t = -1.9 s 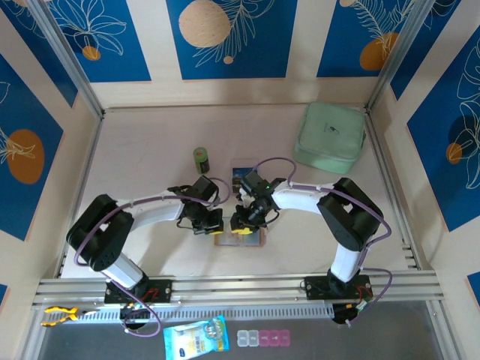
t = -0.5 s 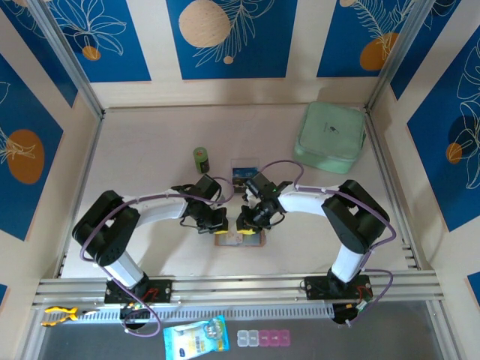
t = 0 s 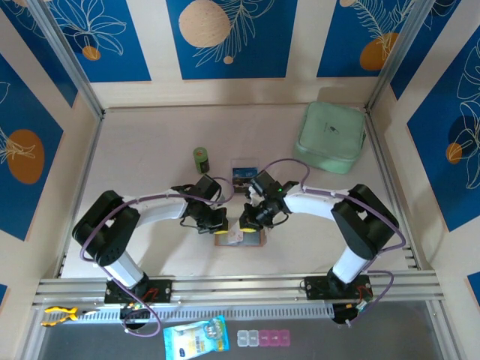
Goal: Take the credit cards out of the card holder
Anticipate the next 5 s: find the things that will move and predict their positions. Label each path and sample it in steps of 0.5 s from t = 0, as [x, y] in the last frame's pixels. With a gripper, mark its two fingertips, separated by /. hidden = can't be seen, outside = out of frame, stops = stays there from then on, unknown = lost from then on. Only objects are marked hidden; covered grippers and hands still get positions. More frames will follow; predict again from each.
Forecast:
first white patterned credit card: [238, 230] [251, 223] [253, 190] [250, 161] [248, 154] [248, 160] [248, 156] [247, 156] [246, 159] stops
robot's left gripper: [226, 231]/[226, 231] [225, 231]/[226, 231] [222, 226]/[226, 225] [210, 217]/[215, 215] [207, 219]/[213, 217] stops
robot's right gripper: [242, 228]/[244, 229] [253, 222]/[253, 222] [257, 191]/[258, 191] [254, 153]/[254, 153] [252, 155]/[252, 154] [253, 160]/[253, 160] [251, 153]/[251, 152] [250, 153]/[250, 153] [250, 160]/[250, 159] [248, 152]/[249, 147] [245, 149]/[246, 143]

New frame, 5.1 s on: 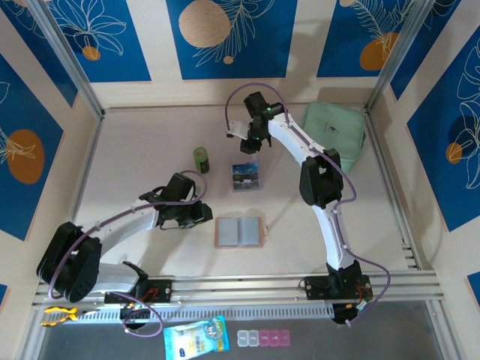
robot's left gripper: [205, 220]/[210, 218] [205, 220]/[211, 218] [207, 221]/[213, 218] [212, 223]/[215, 222] [215, 232]/[216, 232] [215, 234]/[216, 234] [215, 233]/[216, 233] [217, 236]/[217, 236] [216, 236]/[217, 235] [216, 230]/[218, 229] [224, 229]/[230, 227]
robot's right gripper: [245, 150]/[246, 145] [246, 156]/[247, 150] [245, 157]/[247, 152] [238, 168]/[241, 166] [231, 208]/[231, 208] [229, 226]/[233, 227] [229, 232]/[234, 232] [231, 232]/[237, 233] [234, 232]/[240, 233] [238, 232]/[243, 233] [238, 231]/[243, 232]

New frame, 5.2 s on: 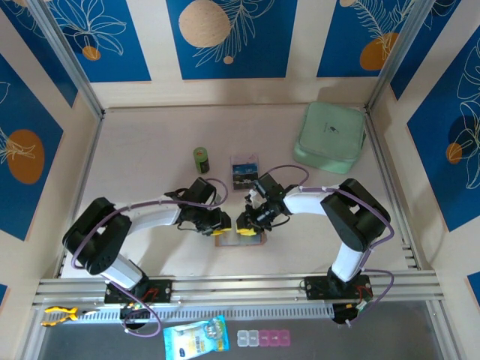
robot's left gripper: [224, 231]/[230, 229] [228, 228]/[233, 226] [236, 225]/[241, 222] [245, 227]/[254, 223] [246, 228]/[255, 224] [235, 219]/[242, 216] [220, 228]/[223, 227] [220, 231]/[221, 231] stops
robot's right gripper: [238, 230]/[243, 232] [238, 230]/[243, 232] [245, 221]/[251, 223] [255, 213]/[262, 216] [257, 212]/[265, 216] [251, 219]/[258, 221] [238, 224]/[243, 226] [235, 229]/[239, 230] stops

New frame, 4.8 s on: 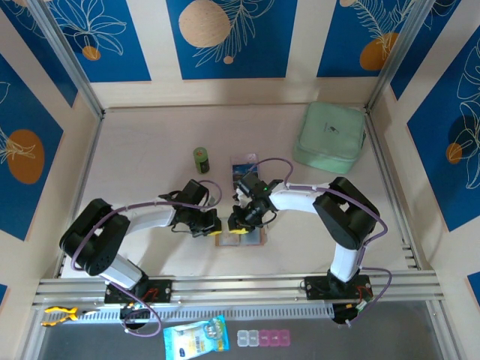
second white patterned credit card: [230, 231] [232, 231] [234, 231] [234, 231] [234, 231] [232, 232] [231, 232] [231, 232] [231, 232] [241, 230] [243, 229]
robot's right gripper: [231, 231]/[236, 232] [234, 231]/[239, 231] [236, 230]/[241, 230] [236, 226]/[241, 226] [239, 228]/[245, 228] [238, 227]/[243, 228] [237, 228]/[242, 229] [236, 229]/[240, 230] [238, 230]/[239, 230] [247, 226]/[248, 226] [248, 225]/[250, 226]

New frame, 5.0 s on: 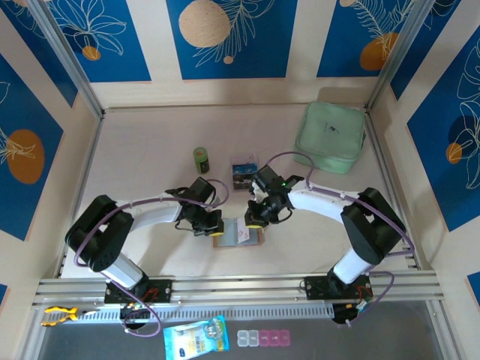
second white patterned credit card: [243, 229] [243, 230] [244, 228] [247, 216] [249, 191] [251, 167] [249, 162] [247, 161] [245, 160] hidden [245, 160]
robot's left gripper: [221, 233]/[222, 233] [221, 233]/[222, 233] [221, 233]/[222, 233] [220, 224]/[221, 224] [214, 219]/[217, 218] [211, 219]/[214, 218] [209, 219]/[212, 219] [206, 221]/[209, 220] [208, 221]/[211, 220] [213, 223]/[214, 223] [214, 230]/[214, 230]
robot's right gripper: [248, 225]/[250, 225] [245, 228]/[248, 229] [246, 228]/[247, 228] [250, 215]/[251, 215] [254, 194]/[255, 194] [257, 169]/[257, 168] [252, 153]/[252, 152] [253, 156]/[253, 153] [252, 154]/[253, 151] [235, 183]/[236, 182] [236, 210]/[237, 210]

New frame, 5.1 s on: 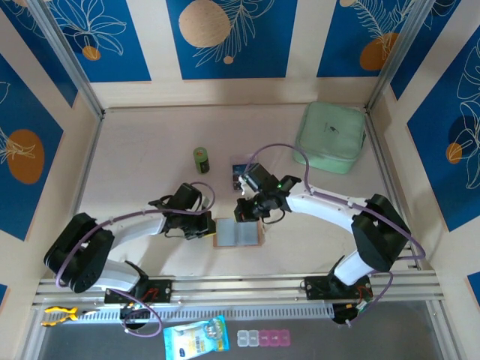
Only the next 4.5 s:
robot's right gripper: [238, 218]/[238, 218] [232, 228]/[235, 229] [225, 228]/[231, 229] [225, 231]/[232, 232] [231, 233]/[237, 233] [224, 232]/[230, 233] [230, 233]/[236, 234] [229, 232]/[235, 232] [225, 235]/[231, 235] [231, 234]/[237, 234]

